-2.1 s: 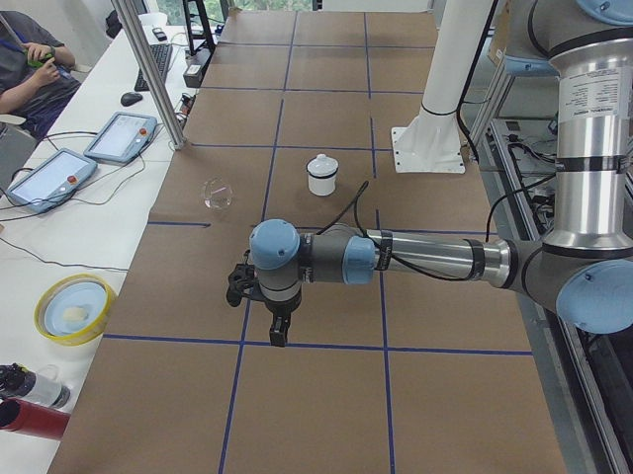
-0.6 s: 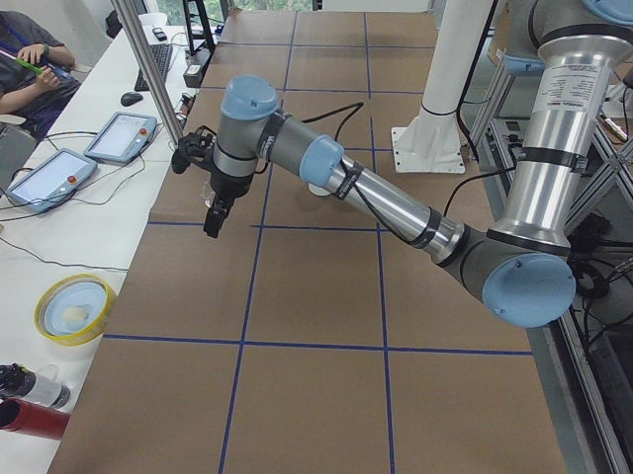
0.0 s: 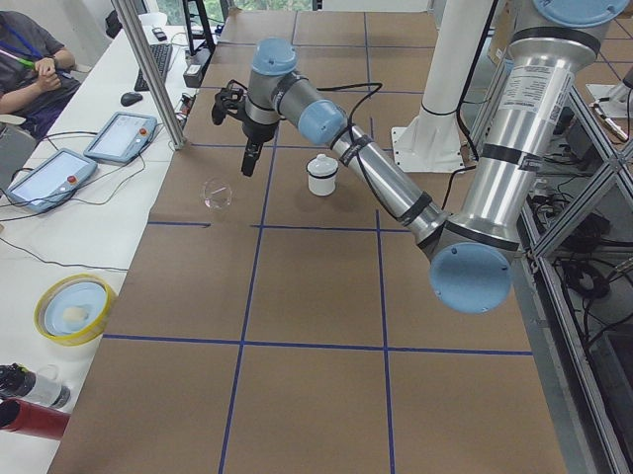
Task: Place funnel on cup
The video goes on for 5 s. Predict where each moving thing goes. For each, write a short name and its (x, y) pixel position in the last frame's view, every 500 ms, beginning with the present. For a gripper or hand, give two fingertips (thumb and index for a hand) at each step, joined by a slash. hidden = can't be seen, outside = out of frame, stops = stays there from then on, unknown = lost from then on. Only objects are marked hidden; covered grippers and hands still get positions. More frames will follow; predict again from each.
hand on the left: (46, 71)/(56, 76) (49, 73)/(59, 77) (52, 75)/(61, 78) (54, 77)/(63, 80) stops
robot's left gripper: (247, 176)/(256, 150) (288, 155)/(289, 134) (309, 147)/(306, 130) (318, 157)/(315, 142) (319, 162)/(316, 150) (318, 162)/(315, 150) (317, 163)/(315, 153) (317, 160)/(316, 157) (317, 162)/(316, 154) stops

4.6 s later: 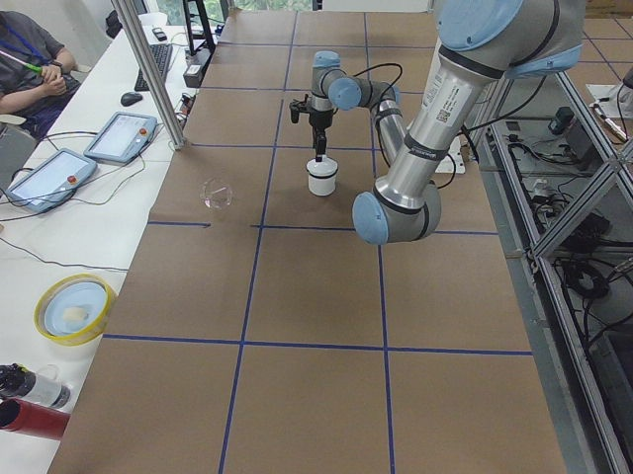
white round lid: (322, 164) (322, 164) (322, 164) (320, 157) (316, 148) (322, 169) (326, 188) (329, 203) (331, 215) stops
robot's left gripper: (318, 163)/(316, 150) (319, 164)/(317, 152) (320, 164)/(318, 154) (320, 161)/(319, 156) (313, 145)/(314, 139) (319, 163)/(321, 156) (319, 201)/(321, 193) (325, 214)/(326, 206) (328, 215)/(330, 207) (326, 215)/(329, 202) (300, 197)/(303, 174)

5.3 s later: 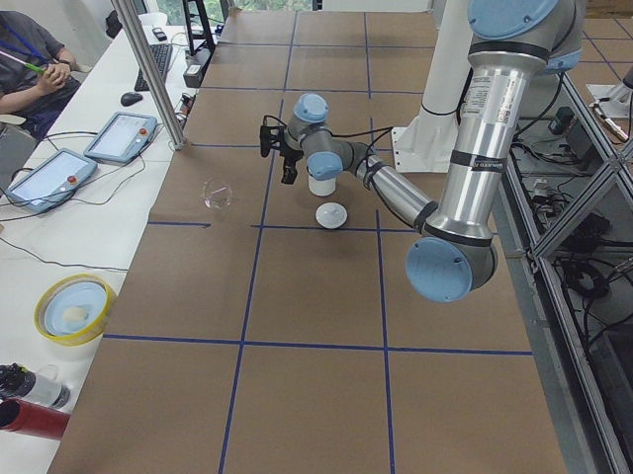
clear funnel: (217, 194) (217, 194) (217, 194) (217, 194) (214, 193) (211, 192) (214, 165) (232, 124) (274, 116) (295, 125) (306, 139)
hand on the left: (53, 72)/(63, 74) (52, 72)/(61, 74) (50, 72)/(59, 73) (48, 69)/(57, 71) (47, 69)/(56, 71) (46, 69)/(55, 71) (43, 68)/(51, 69) (38, 65)/(47, 68) stops
hand on the right: (46, 68)/(48, 77) (43, 68)/(46, 77) (42, 67)/(44, 76) (42, 66)/(44, 74) (40, 65)/(44, 73) (39, 64)/(43, 72) (38, 61)/(42, 71) (38, 60)/(42, 70) (36, 53)/(37, 65) (34, 52)/(34, 64) (31, 53)/(32, 64)
robot's left gripper: (284, 182)/(282, 158) (253, 170)/(238, 147) (227, 180)/(210, 160) (217, 191)/(200, 172) (213, 193)/(201, 179) (203, 184)/(203, 183) (191, 151)/(191, 150) (218, 110)/(217, 109) (263, 103)/(262, 102) (298, 120)/(297, 119) (310, 137)/(309, 136)

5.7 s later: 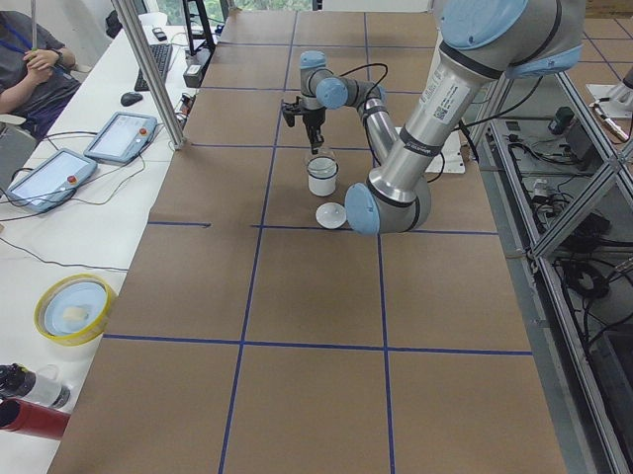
hand on the left: (38, 65)/(49, 67) (37, 64)/(49, 68) (37, 64)/(49, 68) (37, 63)/(49, 68) (39, 64)/(51, 68) (43, 66)/(54, 71) (50, 69)/(60, 74) (56, 73)/(66, 78) stops
hand on the right: (28, 54)/(29, 65) (28, 56)/(29, 66) (28, 57)/(30, 67) (29, 58)/(31, 68) (30, 58)/(32, 68) (34, 55)/(35, 66) (39, 54)/(41, 65) (43, 54)/(46, 65) (42, 57)/(46, 67) stops
robot's left gripper: (315, 155)/(315, 154) (316, 156)/(316, 155) (318, 158)/(317, 156) (318, 159)/(313, 147) (281, 165)/(284, 147) (245, 219)/(257, 195) (258, 314)/(267, 280) (281, 340)/(290, 305) stops

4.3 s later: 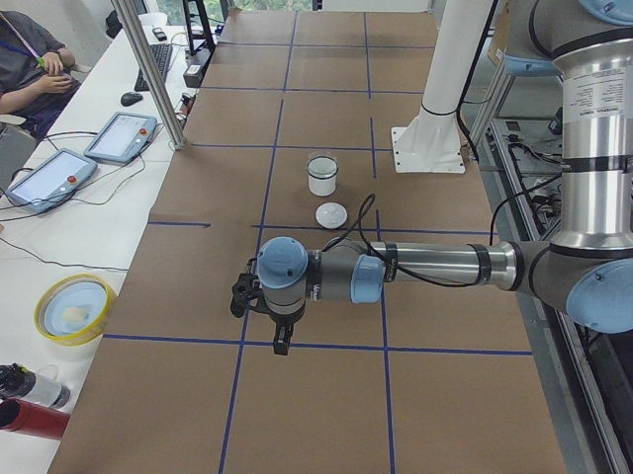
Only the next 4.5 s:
hand on the left: (59, 76)/(69, 81) (56, 73)/(66, 78) (55, 73)/(64, 78) (55, 74)/(65, 79) (55, 76)/(65, 81) (56, 78)/(66, 83) (58, 81)/(68, 87) (61, 90)/(70, 96) (62, 94)/(70, 100) (62, 97)/(69, 103)
hand on the right: (42, 58)/(46, 68) (39, 56)/(44, 66) (38, 58)/(44, 69) (40, 59)/(47, 70) (44, 60)/(49, 71) (43, 49)/(50, 54) (43, 35)/(50, 34) (44, 17)/(45, 11) (43, 15)/(41, 9) (41, 17)/(37, 12)

